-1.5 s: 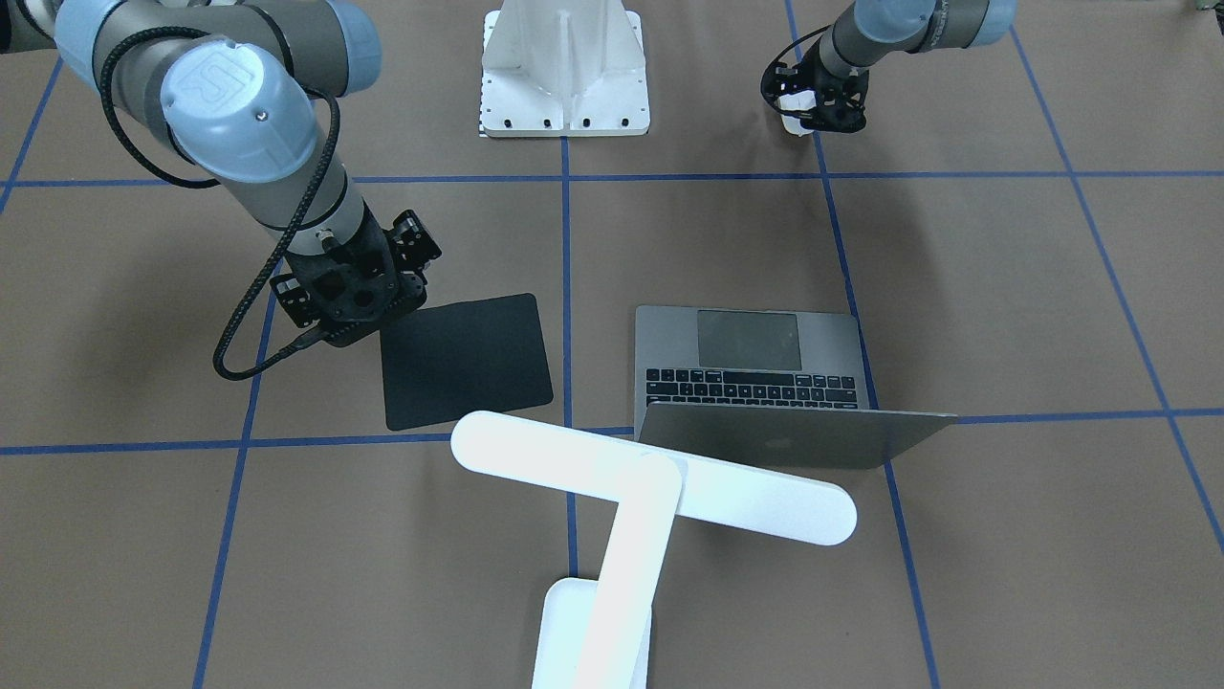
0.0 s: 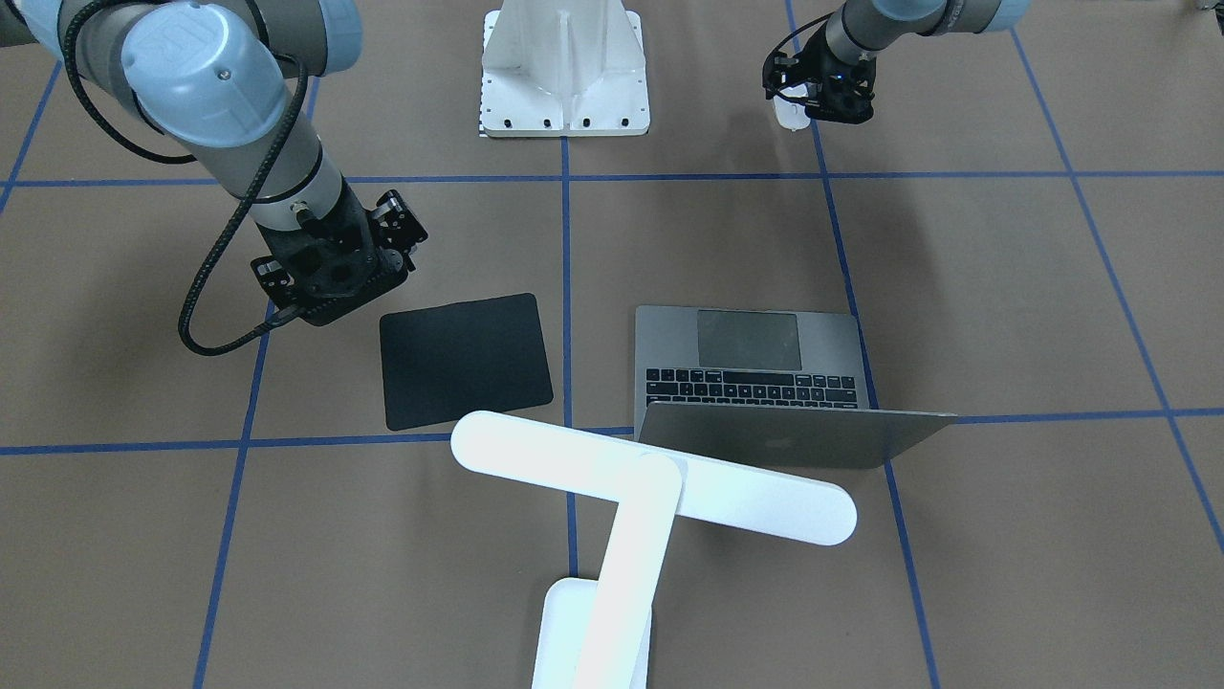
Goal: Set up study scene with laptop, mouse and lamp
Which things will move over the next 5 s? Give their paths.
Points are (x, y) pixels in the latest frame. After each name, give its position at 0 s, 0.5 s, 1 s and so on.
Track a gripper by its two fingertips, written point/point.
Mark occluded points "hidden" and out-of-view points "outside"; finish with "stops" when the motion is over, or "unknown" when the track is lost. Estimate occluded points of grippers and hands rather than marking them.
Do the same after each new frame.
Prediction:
white computer mouse: (790, 107) (744, 146) (698, 185) (645, 224) (586, 263) (561, 300) (536, 338) (525, 359) (528, 364) stops
robot's left gripper: (806, 99)/(771, 95) (779, 132)/(744, 125) (718, 187)/(680, 178) (666, 219)/(623, 212) (598, 259)/(553, 253) (548, 312)/(502, 308) (543, 339)/(498, 337) (551, 351)/(505, 351) (550, 352)/(504, 352) (550, 351)/(497, 351) (556, 346)/(490, 345)
robot's right gripper: (405, 266)/(331, 306) (380, 272)/(303, 310) (350, 279)/(271, 316) (337, 279)/(256, 314) (332, 278)/(251, 313) (322, 279)/(241, 314) (317, 279)/(235, 313) (315, 279)/(233, 312) (314, 279)/(233, 312) (313, 279)/(232, 313) (301, 283)/(217, 317)

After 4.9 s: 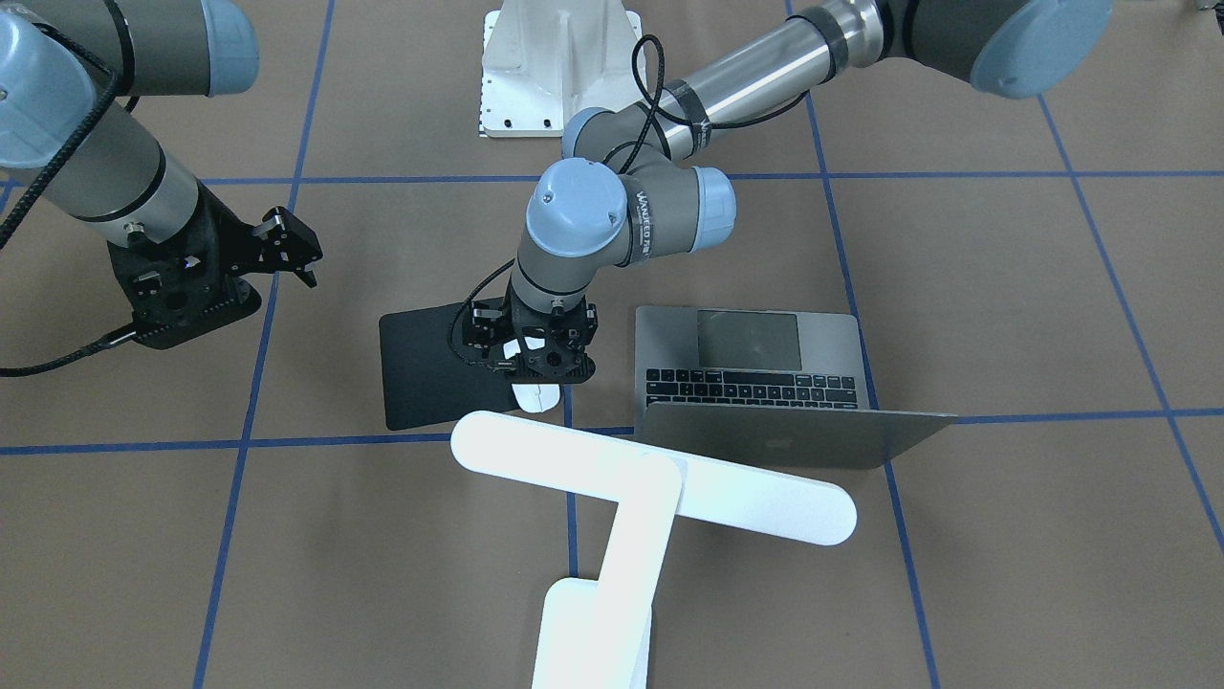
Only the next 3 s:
robot's left gripper: (554, 349)/(490, 348) (595, 309)/(524, 309) (718, 264)/(645, 257) (879, 266)/(807, 255) (1095, 270)/(1019, 258) (1219, 246)/(1148, 234) outside/(1166, 220)
robot's right gripper: (309, 280)/(227, 314) (242, 315)/(147, 346) (73, 357)/outside outside outside stops

